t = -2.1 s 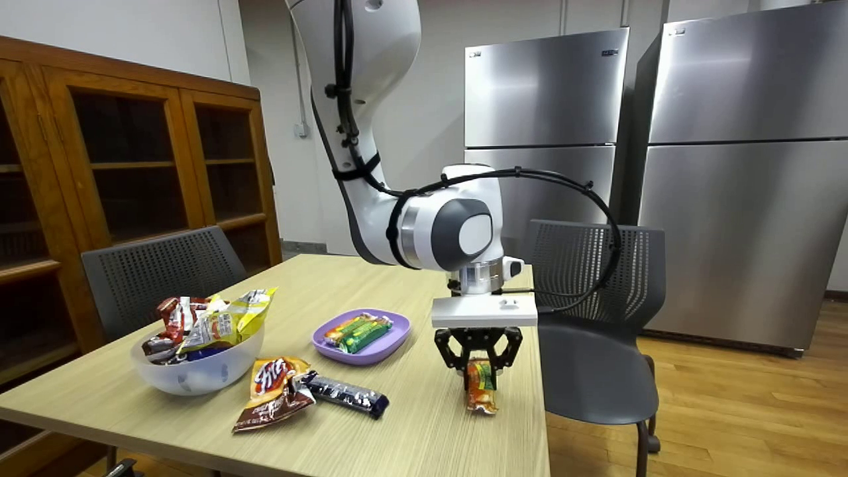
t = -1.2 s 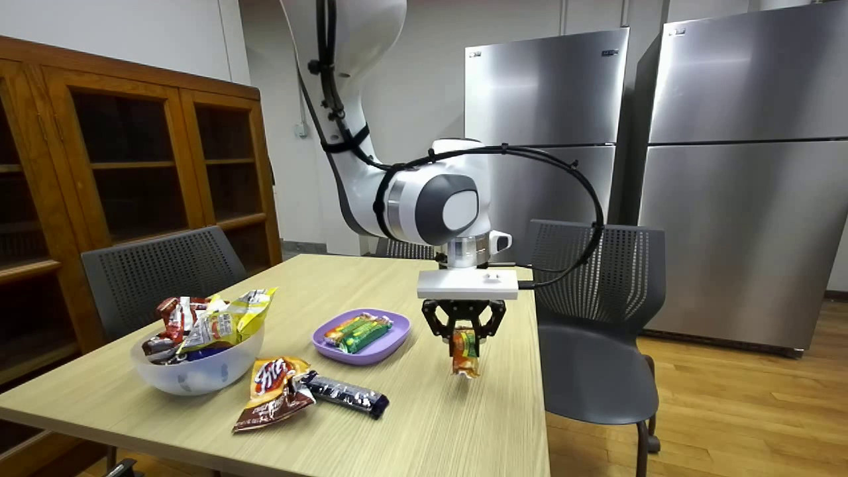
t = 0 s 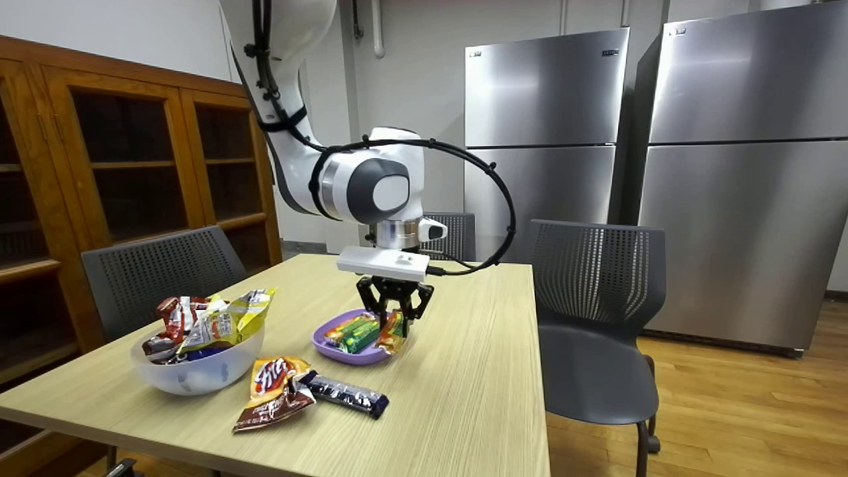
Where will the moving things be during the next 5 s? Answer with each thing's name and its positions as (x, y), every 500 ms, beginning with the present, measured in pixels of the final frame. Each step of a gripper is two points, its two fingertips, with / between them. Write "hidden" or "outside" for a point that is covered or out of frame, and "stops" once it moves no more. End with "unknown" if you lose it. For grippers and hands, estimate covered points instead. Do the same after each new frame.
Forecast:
orange and green granola bar: (392, 331) (372, 328) (370, 327) (371, 336) (379, 341) stops
gripper: (405, 335)/(385, 333) (386, 328)/(367, 324) (384, 328)/(367, 322) (385, 336)/(369, 330) (396, 332)/(362, 320) (399, 326)/(362, 314) (398, 330)/(360, 318) (388, 343)/(345, 333) (361, 347)/(314, 339) (341, 359)/(291, 353) (330, 371)/(278, 365)

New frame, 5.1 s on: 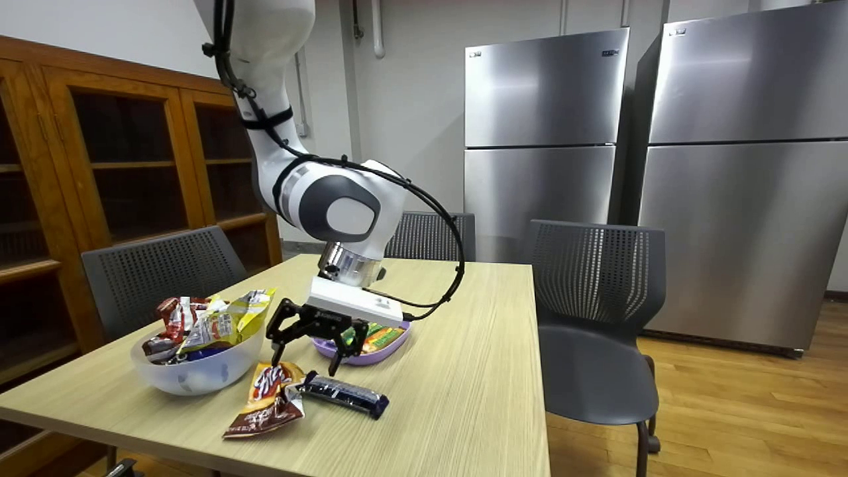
brown and orange Fritos bag: (269, 400) (270, 401) (271, 401) (272, 401) (275, 396) (283, 375) (295, 333) (300, 301) (275, 286) (241, 285) (205, 293)
gripper: (329, 373)/(277, 366) (327, 377)/(274, 370) (315, 382)/(274, 377) (297, 384)/(288, 383) (294, 382)/(293, 382) (294, 354)/(293, 354) (304, 316)/(304, 316) (310, 284)/(310, 284) (285, 267)/(284, 267) (250, 267)/(249, 267) (214, 273)/(214, 273)

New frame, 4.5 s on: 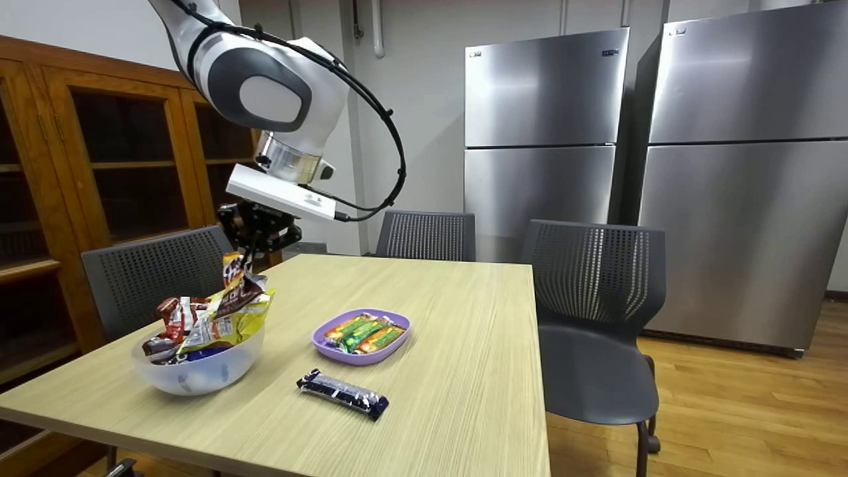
brown and orange Fritos bag: (238, 285) (202, 294) (178, 310) (174, 321) (176, 326) stops
gripper: (247, 267)/(247, 267) (212, 274)/(211, 273) (190, 287)/(189, 287) (185, 297)/(184, 297) (189, 304)/(188, 303) (192, 306)/(191, 306) (206, 306)/(182, 303) (240, 291)/(186, 282) (268, 286)/(214, 277) (307, 285)/(257, 275) (338, 296)/(294, 284)

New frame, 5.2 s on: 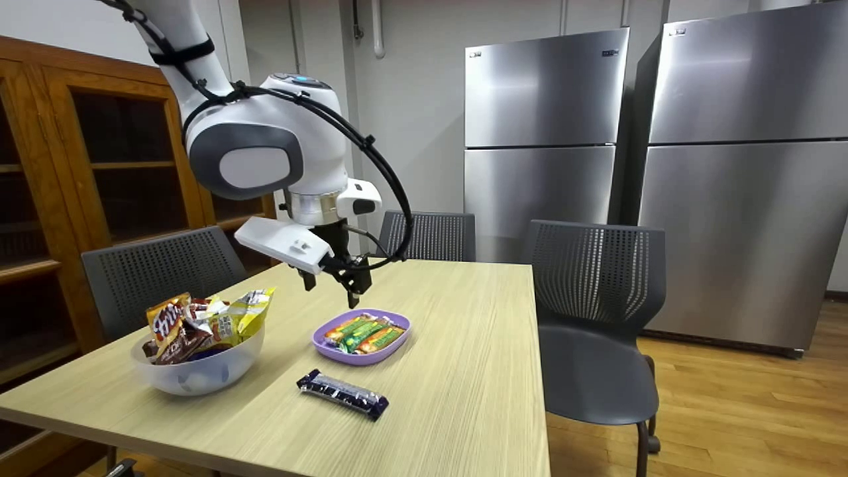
dark blue snack bar: (343, 395) (343, 395) (343, 395) (343, 395) (343, 395) (343, 395) (343, 395) (343, 394) (343, 386) (344, 369) (344, 352)
gripper: (353, 304)/(312, 290) (366, 321)/(326, 305) (366, 321)/(326, 305) (360, 348)/(326, 327) (348, 391)/(327, 359) (339, 400)/(331, 363) (346, 408)/(346, 371) (346, 413)/(349, 377) (350, 401)/(351, 386) (351, 386)/(352, 377) (351, 365)/(351, 356)

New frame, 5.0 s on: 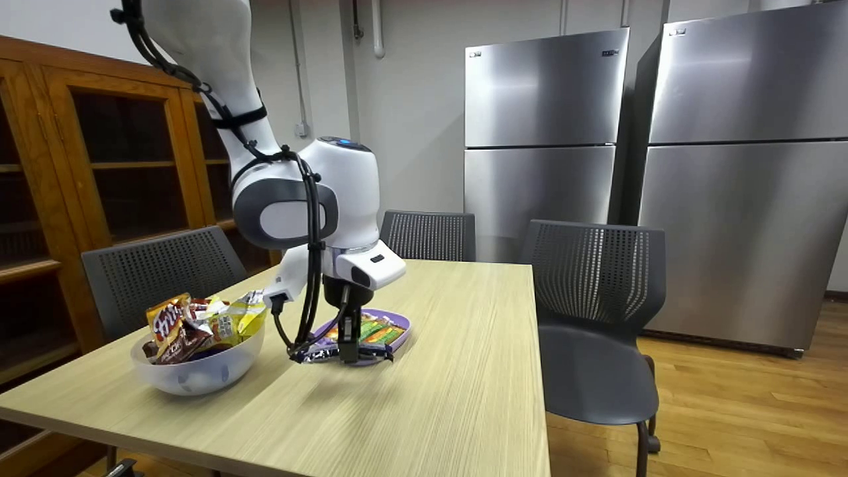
dark blue snack bar: (344, 352) (350, 336) (357, 315) (361, 299) (362, 295) (366, 301) (369, 307) (369, 310) stops
gripper: (351, 365)/(351, 356) (357, 348)/(356, 339) (365, 325)/(364, 318) (370, 307)/(369, 300) (368, 303)/(367, 297) (372, 310)/(370, 304) (375, 316)/(374, 311) (376, 319)/(374, 313) (375, 321)/(372, 310) (368, 316)/(360, 292) (358, 316)/(343, 290)

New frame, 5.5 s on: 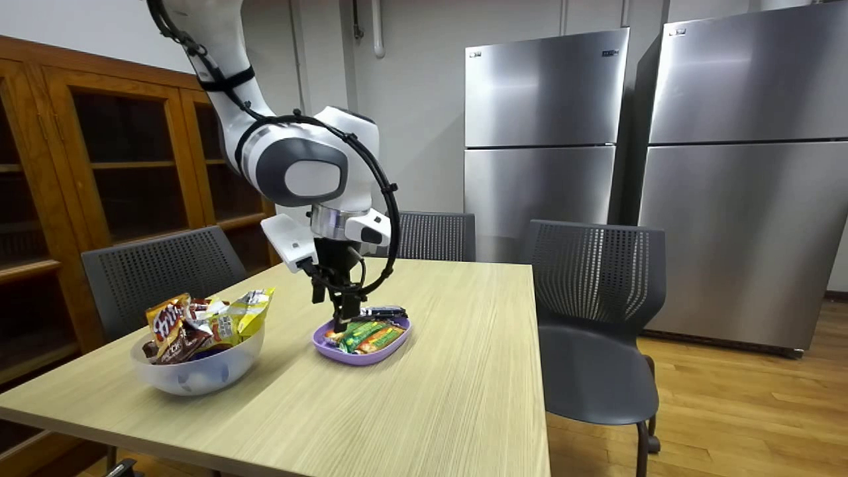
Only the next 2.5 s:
gripper: (341, 330)/(318, 304) (329, 330)/(294, 306) (321, 318)/(278, 297) stops

